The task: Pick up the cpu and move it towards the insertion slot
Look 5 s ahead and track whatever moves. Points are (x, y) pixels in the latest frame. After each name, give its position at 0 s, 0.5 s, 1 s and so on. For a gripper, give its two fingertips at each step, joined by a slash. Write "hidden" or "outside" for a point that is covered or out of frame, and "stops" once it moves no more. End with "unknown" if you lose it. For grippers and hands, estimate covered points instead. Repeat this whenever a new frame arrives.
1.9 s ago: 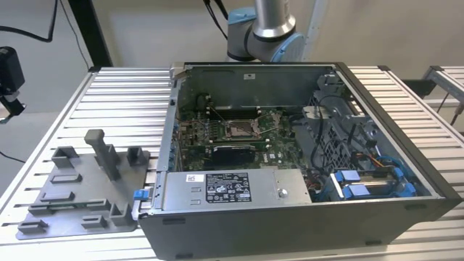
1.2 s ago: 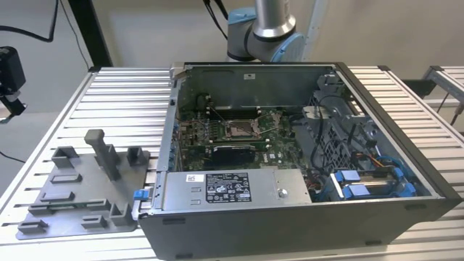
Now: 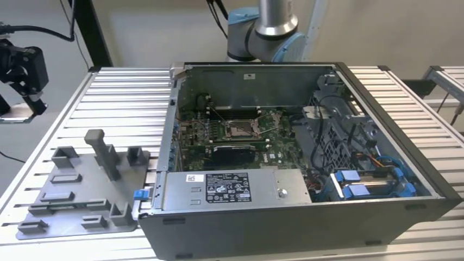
square cpu chip: (19, 113) (30, 113) (42, 112) (54, 112) (65, 112) (76, 111) (86, 111) (96, 111) (106, 110) (114, 110) (121, 110)
gripper: (29, 112)/(29, 112) (42, 112)/(42, 112) (54, 112)/(54, 112) (65, 111)/(65, 111) (76, 111)/(76, 111) (87, 111)/(87, 111) (96, 111)/(96, 111) (106, 110)/(106, 110) (115, 110)/(115, 110) (121, 110)/(121, 110) (127, 110)/(127, 110)

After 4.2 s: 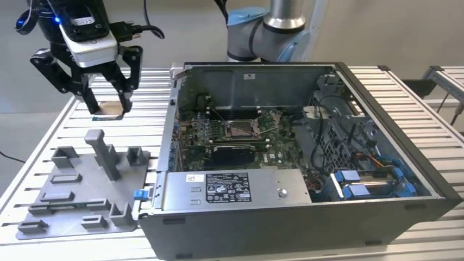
square cpu chip: (109, 110) (116, 110) (124, 110) (131, 110) (141, 109) (151, 108) (162, 107) (173, 106) (182, 105) (190, 104) (198, 103)
gripper: (117, 110)/(117, 110) (123, 110)/(123, 110) (129, 110)/(129, 110) (138, 109)/(138, 109) (146, 109)/(146, 109) (157, 109)/(157, 109) (168, 108)/(168, 108) (177, 107)/(177, 107) (187, 106)/(187, 106) (195, 105)/(195, 105) (203, 104)/(203, 104)

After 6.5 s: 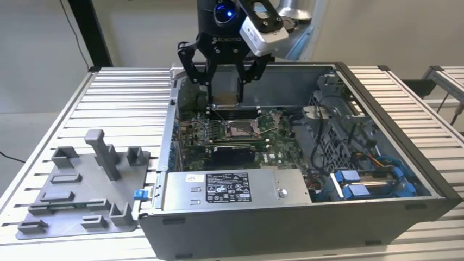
square cpu chip: (225, 100) (234, 99) (241, 98) (247, 97) (249, 97) (249, 97) (249, 96) (248, 93) (247, 88) (246, 85) (246, 82)
gripper: (229, 100)/(229, 100) (237, 99)/(237, 99) (245, 98)/(245, 98) (251, 98)/(251, 98) (253, 98)/(253, 98) (253, 99)/(253, 99) (253, 98)/(253, 98) (251, 94)/(251, 94) (250, 90)/(250, 90) (249, 87)/(249, 87) (248, 84)/(248, 84)

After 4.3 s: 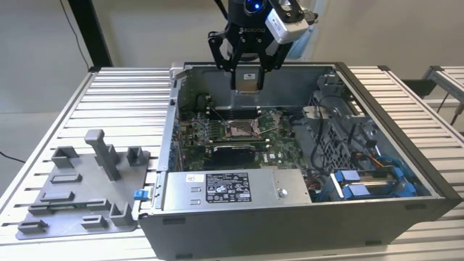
square cpu chip: (246, 86) (246, 83) (245, 80) (244, 77) (243, 74) stops
gripper: (250, 88)/(250, 88) (249, 85)/(249, 85) (248, 82)/(248, 82) (247, 79)/(247, 79) (246, 76)/(246, 76) stops

